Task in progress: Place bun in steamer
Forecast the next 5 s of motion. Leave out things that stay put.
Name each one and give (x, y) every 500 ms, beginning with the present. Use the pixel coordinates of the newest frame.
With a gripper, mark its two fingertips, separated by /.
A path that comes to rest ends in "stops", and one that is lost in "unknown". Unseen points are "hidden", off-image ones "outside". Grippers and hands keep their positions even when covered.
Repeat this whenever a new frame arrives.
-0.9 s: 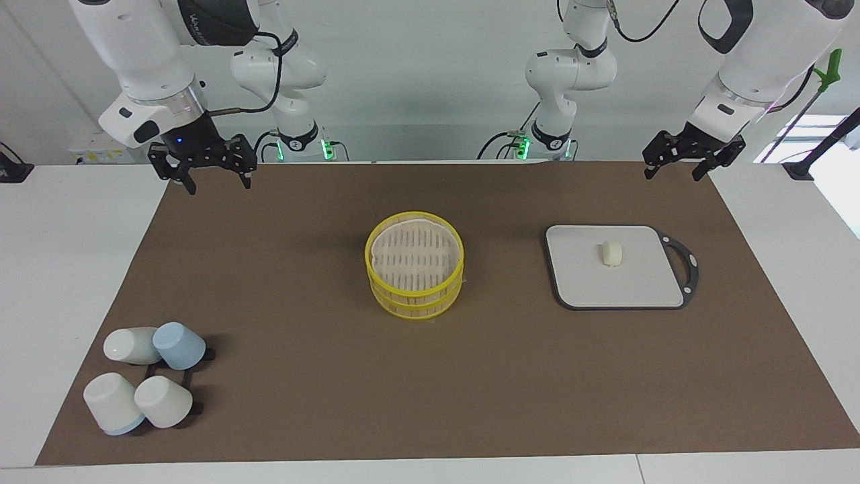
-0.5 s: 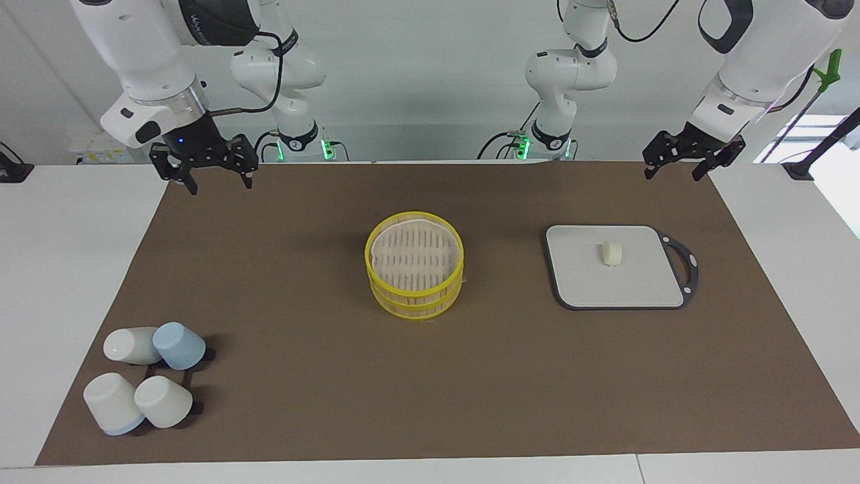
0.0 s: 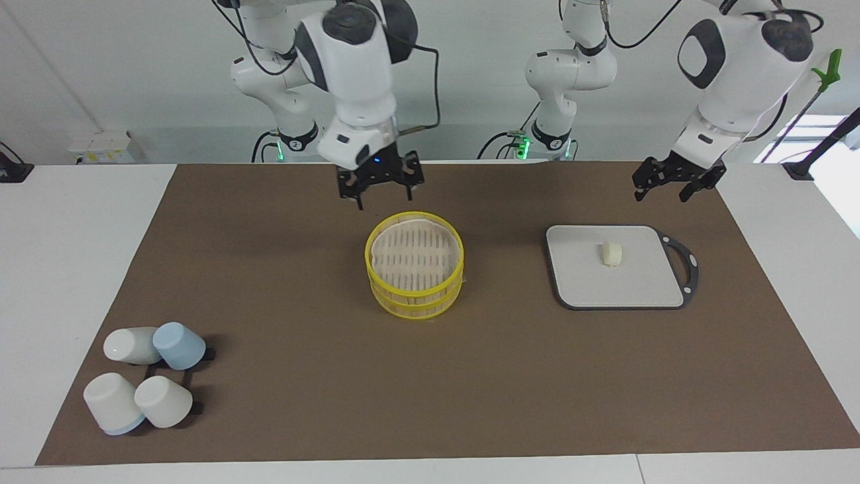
yellow-rimmed steamer lid: (415, 257) (415, 257) (415, 257) (414, 257) (351, 251) (210, 257) (186, 268) (178, 272) (186, 272) (287, 260) (391, 254)
small white bun: (611, 253) (611, 253) (611, 253) (613, 254) (616, 233) (535, 234) (463, 256) (440, 262) (444, 262) (441, 262) hidden
robot's left gripper: (639, 199)/(681, 199) (596, 241)/(631, 246) (597, 252)/(622, 256) (609, 253)/(613, 254) (628, 228)/(632, 228) (506, 234)/(511, 233) (428, 261)/(433, 260) (418, 268)/(439, 262) (443, 256)/(476, 244) (483, 239)/(518, 227) (642, 186)/(684, 183)
robot's right gripper: (363, 208)/(408, 200) (440, 251)/(479, 246) (442, 253)/(477, 248) (456, 251)/(462, 251) (406, 246)/(410, 245) (254, 239)/(259, 237) (232, 249)/(236, 247) (236, 247)/(240, 245) (238, 247)/(242, 245) (332, 244)/(336, 242) (452, 243)/(455, 242)

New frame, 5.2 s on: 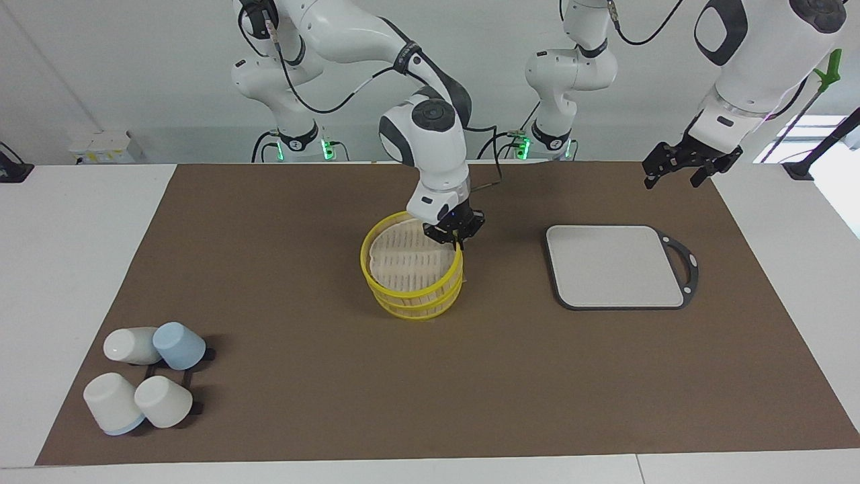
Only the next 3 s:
robot's left gripper: (651, 186)/(694, 183) (653, 175)/(698, 174) (656, 166)/(702, 166) stops
robot's right gripper: (457, 252)/(460, 251) (460, 253)/(464, 252) (458, 253)/(465, 252) (413, 245)/(453, 242) (248, 205)/(296, 203) (217, 200)/(266, 199) (202, 200)/(252, 199)

